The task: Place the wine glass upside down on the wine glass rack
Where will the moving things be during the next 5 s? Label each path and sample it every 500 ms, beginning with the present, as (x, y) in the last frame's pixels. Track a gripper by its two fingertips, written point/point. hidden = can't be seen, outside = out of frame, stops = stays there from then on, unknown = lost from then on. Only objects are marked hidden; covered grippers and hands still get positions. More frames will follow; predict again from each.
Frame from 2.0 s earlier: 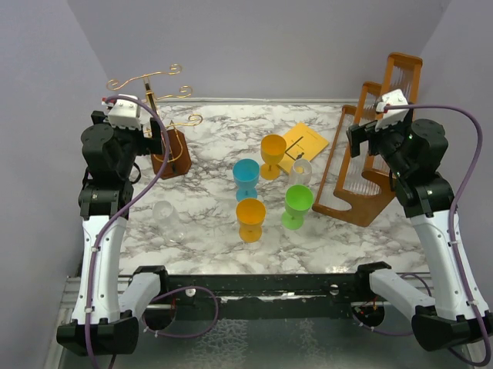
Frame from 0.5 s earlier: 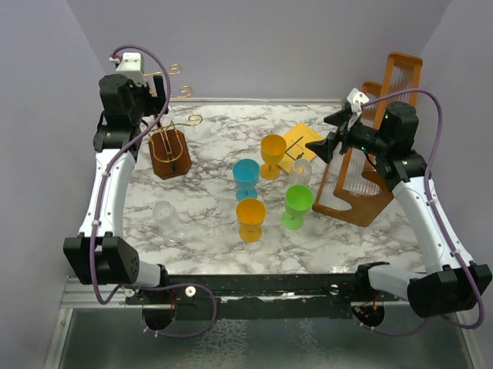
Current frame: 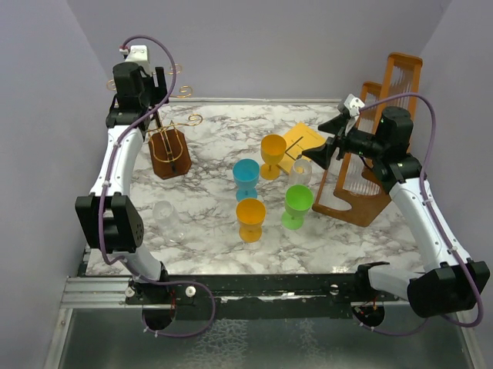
gold wire rack with wooden base: (163, 131) (163, 131) (165, 132) (175, 133) (196, 134) stops
orange wine glass: (272, 155) (272, 155) (272, 155) (272, 155) (272, 155) (272, 155) (272, 155) (272, 155) (272, 155) (269, 144) (274, 122)
robot's left gripper: (136, 89)/(161, 88) (143, 94)/(160, 93) (150, 94)/(158, 93) (163, 96)/(171, 95) (195, 99)/(203, 99) (196, 99)/(206, 99) (192, 90)/(215, 93) (177, 83)/(206, 94) (172, 85)/(202, 98) stops
robot's right gripper: (303, 151)/(318, 127) (302, 152)/(317, 130) (302, 153)/(316, 131) (302, 153)/(316, 131) (302, 153)/(316, 131) (306, 149)/(323, 125) (295, 148)/(311, 122) (279, 133)/(291, 121) (278, 142)/(285, 135) (277, 141)/(279, 140) (279, 112)/(280, 111)

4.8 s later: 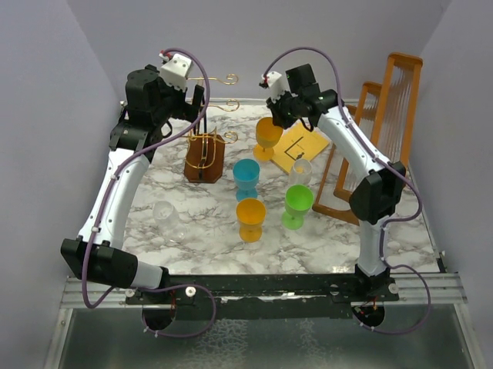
orange wine glass: (267, 138) (283, 102) (278, 89) (271, 89) (266, 97) (246, 91) (204, 71) (163, 54) (139, 63) (151, 67) (165, 73)
robot's left gripper: (169, 88)/(200, 101) (178, 76)/(208, 88) (217, 80)/(233, 82) (232, 91)/(242, 92) (237, 99)/(239, 100) (228, 96)/(228, 96) (165, 61)/(166, 61) (116, 33)/(117, 33) (112, 52)/(113, 52) (124, 55)/(125, 55) (155, 59)/(156, 59)
robot's right gripper: (274, 123)/(275, 122) (292, 90)/(293, 89) (301, 64)/(302, 63) (287, 76)/(288, 75) (283, 82)/(284, 81) (279, 91)/(289, 80) (280, 99)/(299, 74) (281, 140)/(295, 115) (281, 142)/(293, 116) (280, 145)/(292, 120) (280, 151)/(291, 126)

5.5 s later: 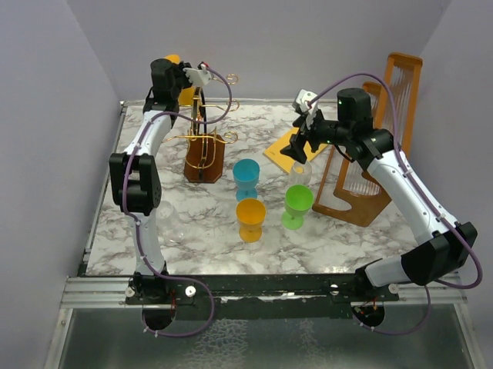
orange wine glass: (182, 83) (182, 88) (182, 92) (182, 97) (181, 98) (178, 96) (176, 93) (177, 91) (179, 96) stops
robot's left gripper: (172, 65)/(173, 65) (174, 62)/(174, 62) (175, 71)/(175, 71) (175, 75)/(175, 76) (171, 78)/(172, 78) (166, 76)/(166, 76) (162, 73)/(163, 74) (164, 68)/(164, 70) (173, 73)/(173, 75) (176, 77)/(178, 81) (175, 77)/(180, 84)

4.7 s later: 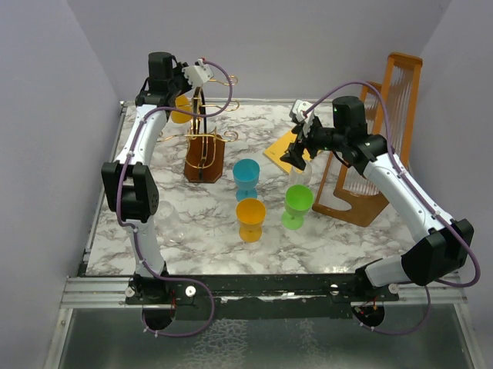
blue wine glass: (246, 178) (246, 178) (246, 178) (246, 178) (246, 178) (249, 178) (255, 175) (266, 139) (280, 94) (278, 89) (273, 91)
robot's left gripper: (175, 77)/(178, 82) (175, 76)/(181, 85) (169, 72)/(180, 85) (150, 69)/(180, 87) (153, 87)/(183, 101) (153, 89)/(183, 102) (153, 89)/(183, 102) (151, 86)/(183, 96) (193, 84)/(215, 91) (230, 87)/(241, 90) (240, 96)/(246, 98)
robot's right gripper: (280, 158)/(291, 132) (280, 158)/(291, 132) (280, 158)/(291, 132) (264, 156)/(276, 133) (255, 163)/(265, 150) (254, 165)/(259, 159) (259, 162)/(260, 161) (273, 124)/(274, 123) (292, 80)/(294, 79) (293, 70)/(295, 69) (287, 75)/(289, 74)

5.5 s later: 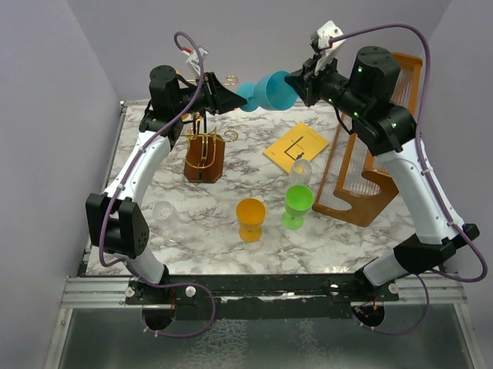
blue wine glass: (269, 92) (269, 95) (268, 98) (243, 66) (237, 50) (245, 63) (244, 77) (235, 84) (233, 90) (239, 96) (240, 96)
robot's left gripper: (244, 99)/(246, 100) (244, 100)/(247, 100) (241, 95)/(242, 95) (208, 62)/(209, 62) (202, 32)/(203, 32) (228, 45)/(228, 46) (226, 53)/(226, 54) (219, 65)/(220, 66) (220, 69)/(220, 70) (230, 74)/(230, 75) (233, 74)/(233, 75)
robot's right gripper: (285, 77)/(287, 76) (285, 81)/(287, 80) (282, 89)/(292, 79) (288, 95)/(318, 69) (286, 142)/(305, 112) (284, 158)/(295, 124) (283, 160)/(294, 126) stops

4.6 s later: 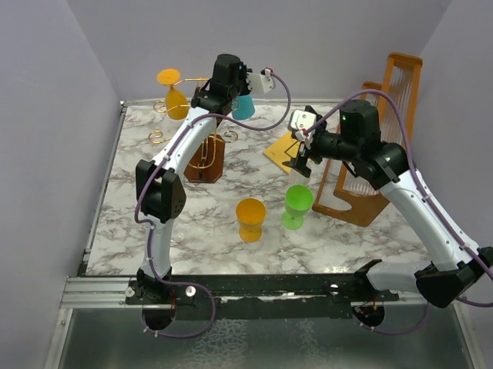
clear wine glass: (300, 177) (300, 177) (300, 177) (300, 177) (300, 177) (300, 177) (300, 177) (300, 177) (293, 174) (283, 146) (282, 111)
robot's left gripper: (232, 75)/(232, 75) (232, 76)/(233, 76) (227, 76)/(228, 79) (225, 74)/(228, 82) (221, 78)/(225, 90) (208, 66)/(225, 92) (197, 75)/(222, 98) (196, 83)/(222, 105) (194, 89)/(220, 110) (191, 91)/(220, 106) (223, 98)/(242, 102)
robot's right gripper: (283, 162)/(292, 128) (283, 162)/(292, 129) (282, 162)/(292, 129) (282, 163)/(292, 129) (282, 163)/(292, 130) (285, 162)/(295, 131) (296, 161)/(306, 142) (299, 169)/(306, 157) (298, 162)/(299, 160) (289, 134)/(290, 132) (298, 89)/(300, 87)

